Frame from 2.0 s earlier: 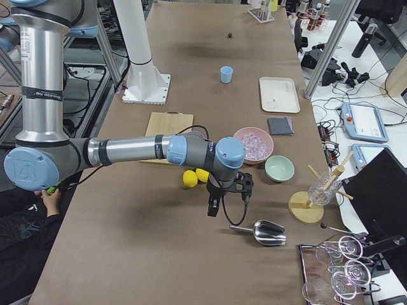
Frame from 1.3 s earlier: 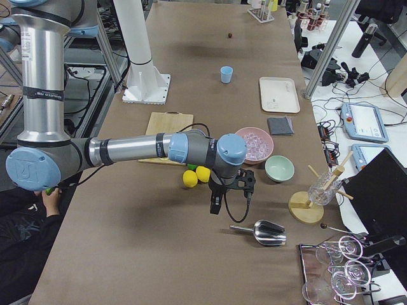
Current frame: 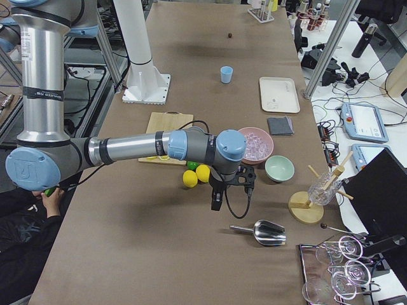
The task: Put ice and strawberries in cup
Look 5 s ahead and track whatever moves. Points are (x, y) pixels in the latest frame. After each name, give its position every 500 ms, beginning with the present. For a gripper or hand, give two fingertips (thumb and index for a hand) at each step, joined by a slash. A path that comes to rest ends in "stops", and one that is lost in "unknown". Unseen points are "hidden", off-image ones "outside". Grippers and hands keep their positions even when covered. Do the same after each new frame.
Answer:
green-handled reacher tool: (60, 184) (60, 185) (60, 186) (61, 186) (63, 186) (63, 184) (64, 182) (66, 180) stops
black robot gripper: (216, 210)/(217, 207) (217, 208)/(218, 205) (218, 206)/(219, 203) (219, 205)/(220, 202) (220, 204)/(221, 201) (233, 188)/(233, 185) (244, 168)/(245, 165) (249, 150)/(250, 147) (251, 146)/(252, 143) (253, 144)/(254, 140) (254, 145)/(255, 142)
human hand on the left: (41, 194)/(46, 190) (41, 194)/(46, 190) (41, 194)/(46, 190) (42, 194)/(47, 191) (44, 194)/(48, 191) (48, 192)/(52, 188) (50, 190)/(55, 187) stops

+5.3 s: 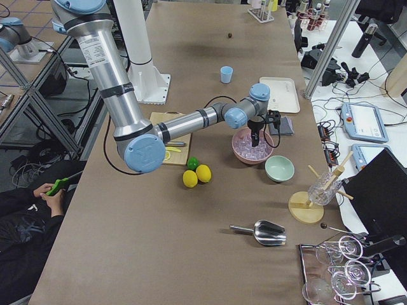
clear ice cube: (249, 149) (249, 149) (249, 149) (249, 149) (250, 148) (252, 145) (256, 125) (246, 104) (234, 81) (228, 72) (225, 70)
black robot gripper: (254, 146)/(256, 144) (252, 148)/(254, 146) (250, 150)/(251, 148) (249, 151)/(250, 148) (248, 148)/(250, 147) (251, 145)/(254, 144) (255, 125)/(258, 125) (245, 104)/(247, 103) (233, 81)/(235, 80) (227, 72)/(228, 71) (224, 70)/(226, 69)

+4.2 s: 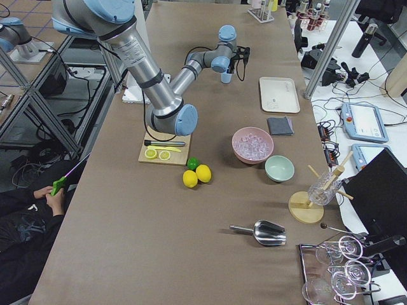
black robot gripper: (229, 73)/(230, 72) (226, 71)/(227, 70) (223, 69)/(225, 68) (222, 70)/(224, 68) (223, 70)/(225, 68) (231, 76)/(233, 74) (242, 96)/(244, 94) (254, 116)/(256, 113) (257, 130)/(259, 128) (255, 139)/(258, 136) (254, 143)/(258, 141)

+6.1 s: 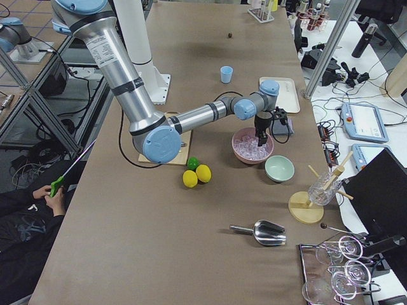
clear ice cube: (257, 147) (257, 147) (256, 147) (256, 146) (255, 141) (253, 127) (251, 105) (239, 85) (228, 65) (226, 66) (225, 68)
green-handled reacher tool: (71, 167) (73, 159) (73, 162) (73, 173) (72, 179) stops
black robot gripper: (259, 146)/(265, 142) (257, 147)/(262, 144) (255, 147)/(260, 144) (254, 147)/(258, 145) (252, 142)/(256, 140) (251, 128)/(255, 126) (249, 106)/(253, 103) (238, 86)/(240, 84) (228, 66)/(227, 64) (226, 66)/(225, 64) (225, 69)/(224, 67)
human hand on the left: (48, 193)/(52, 187) (48, 194)/(52, 187) (50, 194)/(54, 187) (53, 192)/(58, 187) stops
human hand on the right: (46, 197)/(60, 188) (48, 197)/(60, 189) (51, 195)/(62, 190) (53, 194)/(65, 190) stops

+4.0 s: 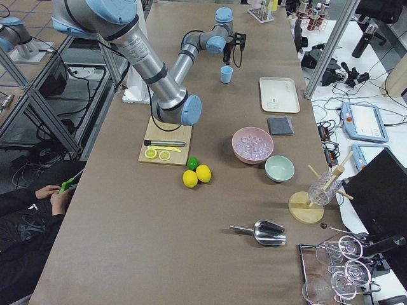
black robot gripper: (227, 64)/(226, 62) (226, 66)/(225, 65) (225, 69)/(223, 67) (226, 73)/(225, 71) (236, 82)/(235, 80) (245, 92)/(246, 90) (254, 106)/(255, 104) (261, 126)/(261, 124) (262, 136)/(261, 132) (262, 141)/(260, 136) (261, 146)/(260, 141)

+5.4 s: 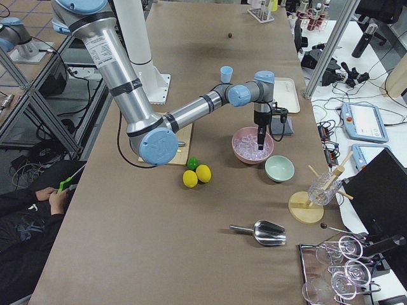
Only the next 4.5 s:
green-handled reacher tool: (72, 177) (75, 173) (77, 169) (80, 165) (80, 161) (80, 162) (79, 164) (76, 166) (72, 169) (66, 174)
black robot gripper: (261, 150)/(261, 146) (260, 153)/(261, 148) (259, 156)/(261, 151) (259, 159)/(261, 154) (258, 157)/(261, 152) (257, 157)/(260, 152) (256, 157)/(258, 152) (255, 157)/(257, 153) (254, 157)/(256, 153) (254, 148)/(257, 144)
human hand on the left: (52, 193)/(57, 189) outside outside outside outside outside outside outside (25, 172)/(7, 167) (26, 177)/(9, 169)
human hand on the right: (53, 193)/(67, 189) (57, 188)/(69, 185) (60, 183)/(72, 180) (64, 178)/(75, 176) outside outside (63, 173)/(74, 172) (59, 177)/(71, 175) (53, 184)/(65, 181) (42, 192)/(55, 188)

